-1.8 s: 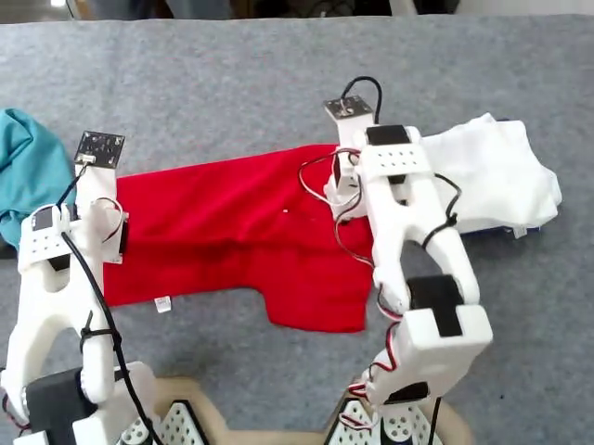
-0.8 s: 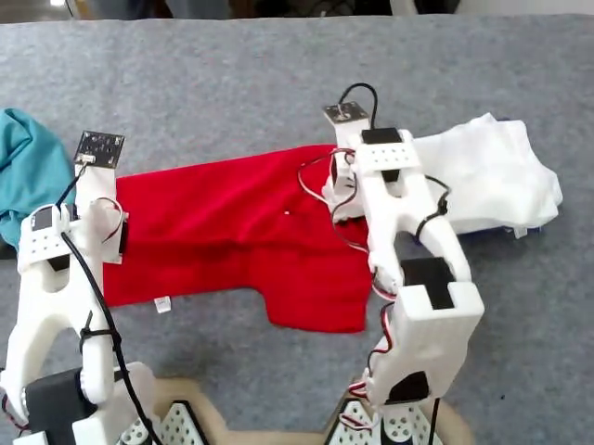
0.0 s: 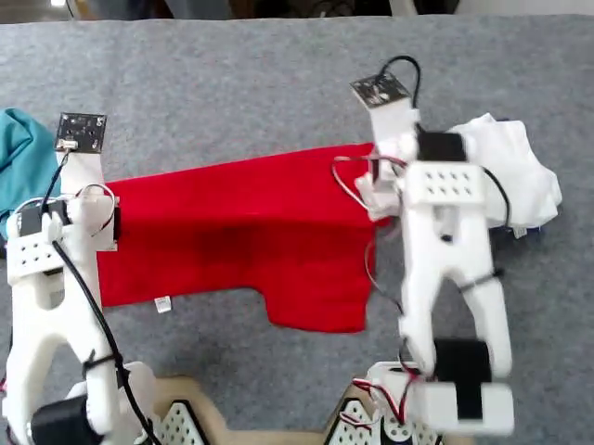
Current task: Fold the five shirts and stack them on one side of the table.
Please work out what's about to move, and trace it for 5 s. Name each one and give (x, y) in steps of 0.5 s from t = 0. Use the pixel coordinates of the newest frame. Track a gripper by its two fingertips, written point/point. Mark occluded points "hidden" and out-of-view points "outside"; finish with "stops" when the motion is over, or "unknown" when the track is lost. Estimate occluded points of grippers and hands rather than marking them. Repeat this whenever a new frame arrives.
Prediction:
red T-shirt: (247, 232) (243, 242) (241, 229) (240, 217) (252, 234) (264, 260) (242, 201) (237, 174) (238, 169) (245, 199) (251, 219)
left gripper: (107, 235)/(112, 235) (106, 272)/(111, 272) (84, 202)/(90, 203) (49, 145)/(56, 145) (0, 214)/(5, 210) (8, 227)/(12, 222) (46, 114)/(55, 111) (66, 87)/(73, 86) (72, 98)/(80, 97) (95, 156)/(102, 155) (113, 218)/(118, 218)
right gripper: (383, 219)/(389, 217) (378, 275)/(383, 273) (390, 203)/(397, 201) (419, 128)/(428, 127) (487, 118)/(501, 116) (497, 80)/(512, 78) (376, 4)/(386, 2) (349, 2)/(358, 1) (345, 10)/(353, 9) (346, 52)/(353, 51) (354, 113)/(360, 111)

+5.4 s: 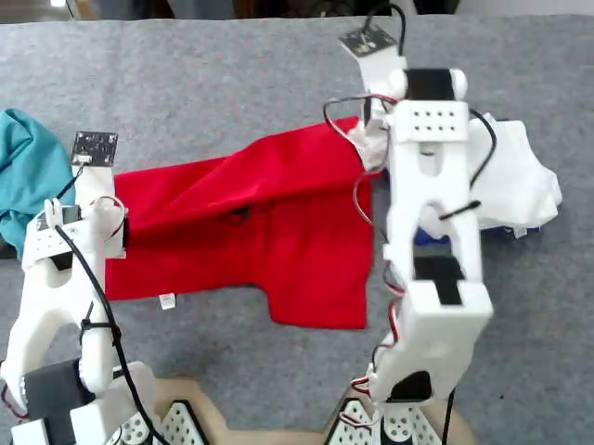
red T-shirt: (252, 224) (248, 236) (249, 238) (248, 240) stops
left gripper: (114, 237)/(120, 237) (109, 256)/(114, 256) (113, 270)/(119, 270) (111, 278)/(117, 278) (110, 285)/(118, 284) (102, 285)/(120, 281) (83, 286)/(99, 281) (45, 266)/(61, 259) (28, 255)/(44, 248) (36, 259)/(52, 252) (70, 228)/(87, 222)
right gripper: (370, 168)/(376, 166) (385, 239)/(391, 236) (386, 270)/(392, 267) (378, 289)/(383, 286) (374, 294)/(381, 290) (373, 297)/(387, 288) (363, 289)/(378, 281) (330, 268)/(345, 260) (317, 276)/(331, 267) (327, 307)/(339, 297) (347, 245)/(360, 235)

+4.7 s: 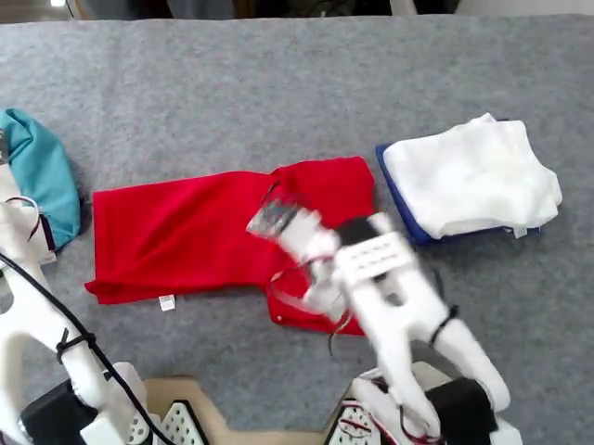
left gripper: (39, 261)/(55, 253) (90, 206)/(109, 201) (111, 204)/(131, 198) (104, 189)/(123, 183) (96, 174)/(115, 168) (105, 223)/(123, 216) (102, 279)/(119, 272) (91, 306)/(106, 298) (75, 272)/(90, 264) (85, 232)/(102, 225) (97, 212)/(115, 205)
right gripper: (330, 320)/(343, 309) (357, 195)/(372, 186) (343, 175)/(358, 170) (350, 169)/(366, 163) (358, 163)/(373, 157) (349, 169)/(364, 163) (342, 185)/(358, 179) (342, 187)/(357, 181) (343, 175)/(358, 169) (345, 177)/(360, 172) (344, 171)/(360, 166)

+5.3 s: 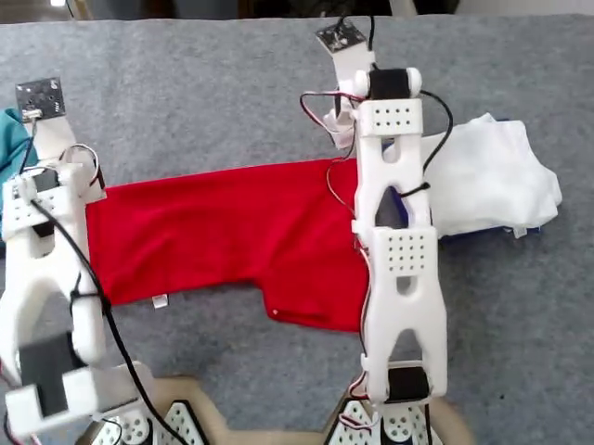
left gripper: (88, 203)/(106, 196) (94, 224)/(111, 217) (117, 248)/(133, 240) (128, 256)/(144, 249) stops
right gripper: (341, 153)/(356, 147) (345, 220)/(358, 211) (340, 295)/(347, 280) (326, 318)/(331, 300) (318, 317)/(324, 300) (313, 316)/(319, 301) (317, 322)/(323, 305) (312, 339)/(319, 319) (303, 332)/(309, 317) (308, 313)/(310, 307) (306, 265)/(309, 259)

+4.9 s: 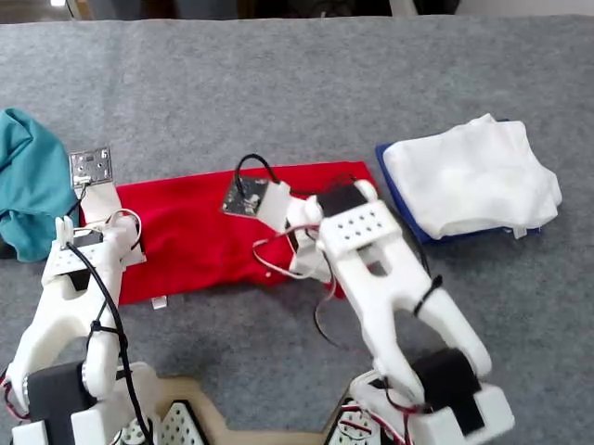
left gripper: (129, 258)/(145, 250) (129, 258)/(145, 250) (129, 258)/(145, 250) (129, 258)/(145, 250) (129, 258)/(145, 250) (129, 257)/(144, 250) (118, 249)/(134, 241) (82, 226)/(102, 217) (76, 251)/(108, 241) (71, 276)/(115, 264) (82, 271)/(116, 264)
right gripper: (309, 273)/(312, 268) (292, 231)/(295, 225) (302, 208)/(308, 202) (307, 225)/(326, 225) (330, 228)/(351, 220) (343, 225)/(362, 212) (341, 216)/(360, 203) (340, 221)/(359, 208) (335, 209)/(355, 196) (330, 197)/(350, 184) (329, 190)/(349, 177)

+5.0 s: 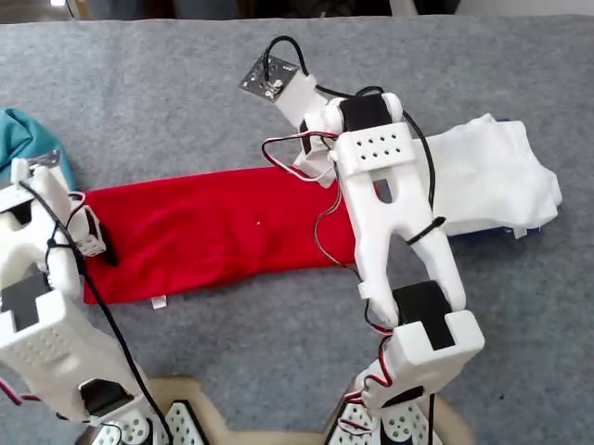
red T-shirt: (229, 227) (231, 227) (240, 221) (255, 217) (278, 215) (295, 212) (303, 210) (309, 213) (309, 216) stops
left gripper: (82, 271)/(116, 264) (110, 265)/(117, 264) (139, 223)/(146, 224) (183, 200)/(189, 202) (249, 212)/(255, 215) (297, 221)/(303, 223) (332, 224)/(339, 227) (352, 221)/(358, 223) (279, 182)/(293, 186) (211, 164)/(232, 168) (175, 215)/(196, 217)
right gripper: (329, 190)/(349, 177) (330, 173)/(351, 160) (413, 154)/(433, 143) (509, 147)/(530, 138) outside outside outside outside outside (459, 189)/(479, 179) (358, 228)/(377, 215)

